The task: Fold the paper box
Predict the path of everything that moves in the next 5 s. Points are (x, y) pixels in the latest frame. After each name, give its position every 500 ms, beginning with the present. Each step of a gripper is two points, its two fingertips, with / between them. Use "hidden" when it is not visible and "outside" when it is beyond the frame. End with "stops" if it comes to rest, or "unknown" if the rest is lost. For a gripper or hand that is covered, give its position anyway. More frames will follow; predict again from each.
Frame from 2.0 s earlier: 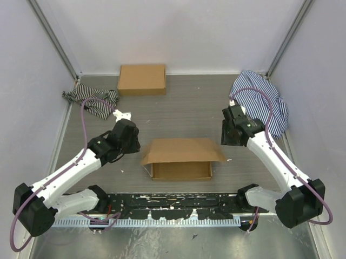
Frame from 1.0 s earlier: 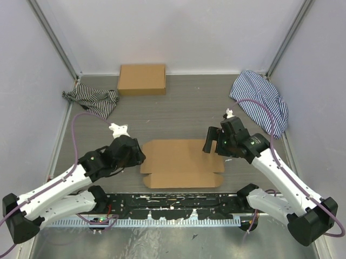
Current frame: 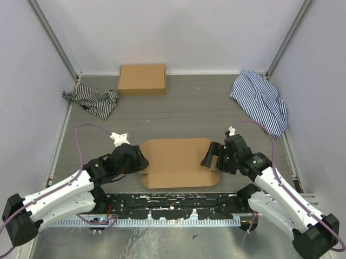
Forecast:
brown cardboard box with flaps: (180, 163) (180, 153) (177, 153) (175, 154) (175, 151) (174, 145) (176, 142) (181, 146) (184, 152) stops
robot's left gripper: (138, 165)/(148, 162) (138, 158)/(148, 156) (137, 146)/(147, 143) (129, 135)/(139, 131) (134, 129)/(143, 126) (128, 125)/(137, 120) (127, 123)/(135, 118) (130, 125)/(138, 120) (134, 125)/(141, 120) (131, 137)/(138, 133) (128, 140)/(135, 136)
robot's right gripper: (202, 164)/(218, 169) (198, 149)/(214, 153) (193, 142)/(207, 150) (192, 130)/(203, 141) (188, 116)/(201, 126) (187, 104)/(202, 112) (183, 99)/(198, 106) (185, 91)/(201, 94) (208, 104)/(224, 104) (201, 117)/(212, 117) (199, 119)/(208, 120)

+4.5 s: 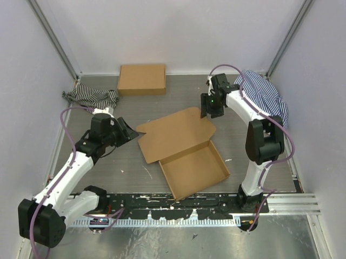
brown cardboard box with flaps: (184, 152) (183, 153) (182, 153) (175, 147) (174, 125) (173, 131) stops
robot's left gripper: (131, 138)/(138, 134) (128, 140)/(135, 136) (127, 141)/(134, 137) (125, 138)/(133, 134) (123, 119)/(131, 113) (126, 115)/(132, 110) (123, 123)/(129, 118) (131, 122)/(136, 119) (134, 122)/(138, 119) (136, 120)/(141, 116) (133, 129)/(138, 125)
robot's right gripper: (201, 117)/(211, 117) (199, 119)/(209, 120) (197, 122)/(202, 122) (198, 119)/(198, 119) (201, 103)/(202, 103) (198, 108)/(206, 110) (220, 106)/(226, 110) (210, 116)/(215, 118) (208, 117)/(213, 119) stops

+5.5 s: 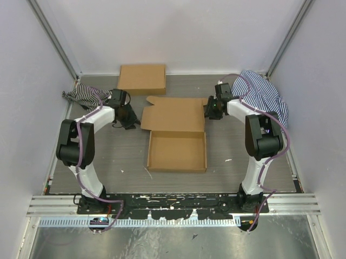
brown cardboard box with flaps: (176, 133) (176, 135) (176, 136) (175, 136) (175, 138) (175, 136) (175, 131) (173, 130) (173, 148) (173, 152) (174, 152)
robot's left gripper: (136, 127)/(140, 124) (145, 118)/(150, 115) (151, 118)/(156, 116) (151, 118)/(156, 116) (153, 119)/(158, 118) (154, 122)/(160, 121) (155, 123)/(160, 123) (152, 129)/(158, 128) (144, 148)/(150, 148) (128, 138)/(138, 136) (128, 128)/(135, 126)
robot's right gripper: (204, 117)/(209, 118) (201, 117)/(206, 118) (199, 117)/(205, 118) (199, 118)/(204, 118) (199, 118)/(205, 118) (198, 120)/(204, 119) (195, 120)/(201, 119) (197, 127)/(203, 126) (195, 157)/(202, 155) (197, 128)/(215, 129) (196, 116)/(208, 116)

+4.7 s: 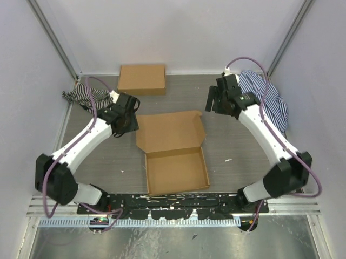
brown cardboard box with flaps: (174, 152) (174, 151) (174, 143) (175, 136) (176, 125) (176, 128) (176, 128) (177, 124) (181, 119) stops
robot's left gripper: (127, 130)/(135, 128) (131, 127)/(138, 126) (131, 128)/(138, 127) (127, 120)/(134, 118) (124, 113)/(131, 112) (135, 113)/(142, 112) (141, 108)/(142, 108) (142, 102)/(142, 102) (149, 114)/(149, 114) (150, 114)/(150, 114) (150, 112)/(150, 112)
robot's right gripper: (207, 109)/(223, 111) (195, 118)/(206, 119) (196, 121)/(197, 121) (202, 107)/(203, 107) (210, 111)/(211, 111) (210, 110)/(211, 110) (209, 111)/(209, 111) (208, 104)/(216, 102) (228, 110)/(240, 112) (230, 84)/(245, 85) (215, 100)/(223, 101)

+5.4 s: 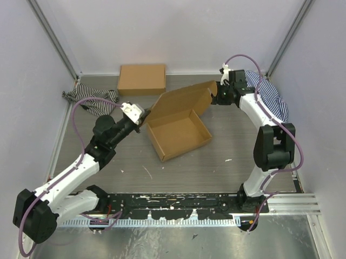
brown cardboard box with flaps: (179, 120) (180, 119) (181, 120) (181, 119) (181, 119) (180, 119) (179, 120) (177, 124) (175, 130) (173, 140) (169, 145)
robot's left gripper: (150, 110)/(150, 110) (148, 111)/(148, 111) (149, 114)/(149, 114) (146, 113)/(146, 113) (146, 112)/(146, 112) (146, 113)/(146, 113) (147, 111)/(147, 111) (146, 109)/(146, 109) (147, 115)/(147, 115) (145, 129)/(145, 129) (136, 145)/(140, 145)
robot's right gripper: (209, 102)/(216, 102) (202, 109)/(210, 108) (205, 110)/(217, 108) (215, 98)/(225, 96) (206, 98)/(215, 95) (202, 103)/(207, 101) (205, 105)/(206, 105) (206, 116)/(207, 115) (203, 124)/(203, 124) (203, 132)/(203, 132) (195, 157)/(206, 155)

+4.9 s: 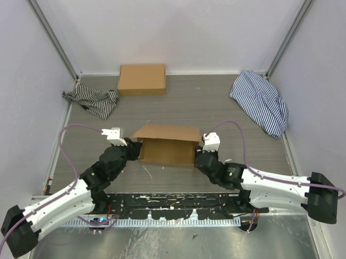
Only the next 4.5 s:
brown cardboard box with flaps: (169, 145) (169, 146) (170, 147) (169, 146) (168, 146) (169, 137) (169, 136) (169, 133) (169, 128) (169, 126)
robot's left gripper: (138, 142)/(141, 142) (125, 160)/(127, 160) (145, 144)/(150, 143) (145, 149)/(149, 149) (146, 146)/(151, 146) (141, 122)/(147, 121) (130, 143)/(136, 141) (137, 134)/(143, 132) (144, 129)/(149, 126) (140, 130)/(146, 128)
robot's right gripper: (196, 154)/(206, 152) (198, 170)/(208, 168) (200, 143)/(201, 142) (190, 147)/(190, 147) (188, 141)/(188, 141) (192, 114)/(194, 114) (193, 144)/(210, 146) (187, 137)/(202, 138) (182, 128)/(197, 128) (182, 119)/(198, 120)

